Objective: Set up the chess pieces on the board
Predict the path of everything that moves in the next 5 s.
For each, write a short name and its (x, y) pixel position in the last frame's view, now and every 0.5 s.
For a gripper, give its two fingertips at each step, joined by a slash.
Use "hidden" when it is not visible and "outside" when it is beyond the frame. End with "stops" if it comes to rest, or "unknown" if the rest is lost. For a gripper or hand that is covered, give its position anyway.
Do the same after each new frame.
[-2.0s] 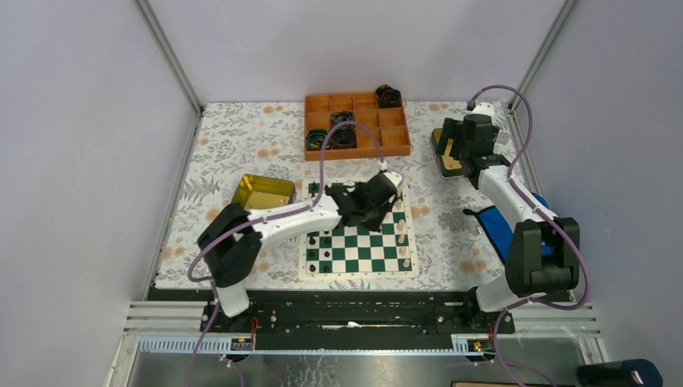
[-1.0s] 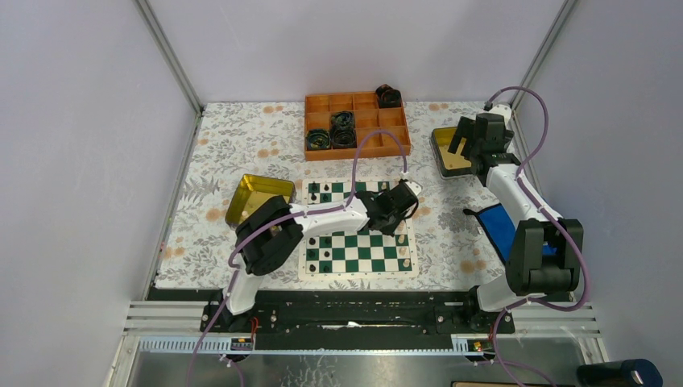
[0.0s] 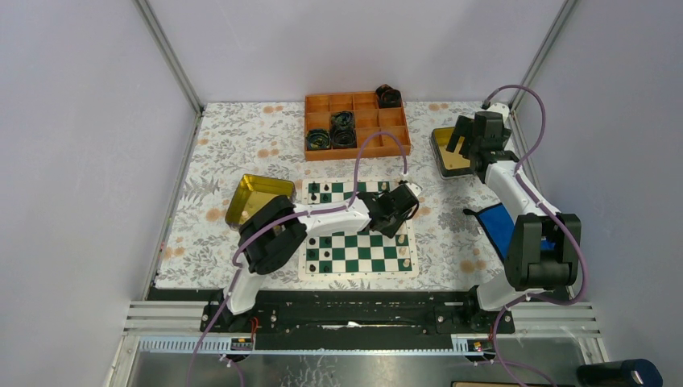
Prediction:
robot's left gripper: (380, 221)/(389, 227) (363, 187)/(376, 191) (281, 185)/(291, 182) (271, 195)/(278, 191) (276, 200)/(283, 196) (279, 201)/(281, 200) (278, 194)/(279, 193) (295, 169)/(297, 169) (348, 200)/(350, 201) (377, 230)/(378, 231) (385, 237)/(387, 238)

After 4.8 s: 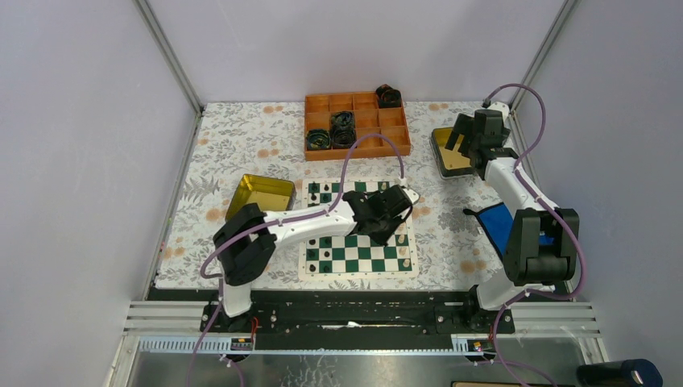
robot's left gripper: (383, 237)/(384, 238) (388, 237)/(390, 238) (386, 238)/(387, 239) (386, 237)/(387, 238) (386, 238)/(388, 239) (386, 234)/(391, 238) (378, 206)/(391, 212) (279, 190)/(293, 186) (242, 205)/(254, 198) (236, 211)/(246, 203) (238, 211)/(248, 203)

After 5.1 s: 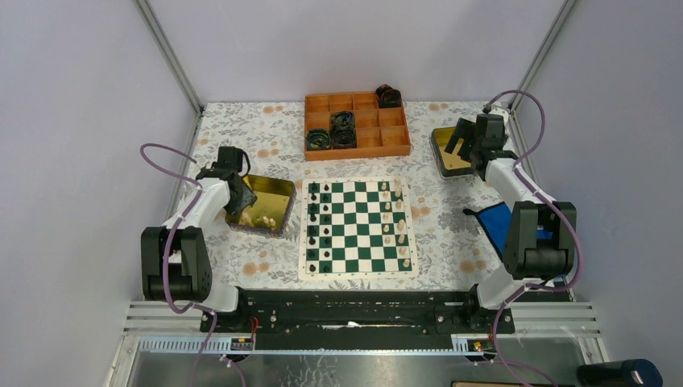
tall white chess piece: (245, 216) (245, 216) (246, 216) (247, 210) (247, 202) hidden hidden hidden hidden hidden hidden
robot's left gripper: (238, 211)/(248, 203) (240, 214)/(249, 207) (243, 212)/(246, 210) (242, 210)/(245, 208) (241, 202)/(244, 200) (286, 175)/(290, 174) (352, 190)/(355, 191) (393, 201)/(396, 203) stops
robot's right gripper: (451, 146)/(478, 156) (451, 147)/(477, 156) (451, 147)/(477, 157) (451, 147)/(477, 156) (451, 146)/(478, 156) (451, 146)/(478, 156) (453, 145)/(479, 155) (464, 143)/(490, 156) (477, 135)/(501, 153) stops

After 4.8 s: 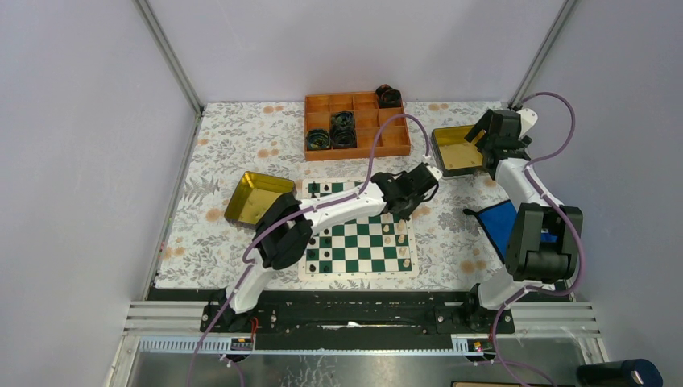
robot's left gripper: (398, 205)/(400, 207) (396, 205)/(398, 206) (396, 208)/(399, 210) (396, 209)/(399, 211) (395, 208)/(399, 211) (393, 206)/(399, 211) (391, 204)/(400, 210) (355, 158)/(374, 162) (272, 192)/(288, 189) (260, 210)/(275, 205) (259, 214)/(271, 209)

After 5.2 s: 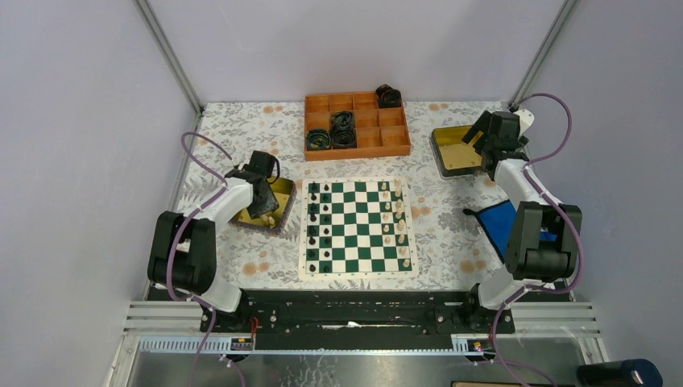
robot's left gripper: (259, 214)/(269, 209) (260, 214)/(267, 210) (263, 214)/(266, 212) (263, 212)/(264, 212) (261, 204)/(262, 203) (297, 179)/(299, 179) (363, 232)/(364, 233) (384, 250)/(386, 251) (390, 249)/(391, 250) (388, 247)/(389, 248) (385, 245)/(392, 251)

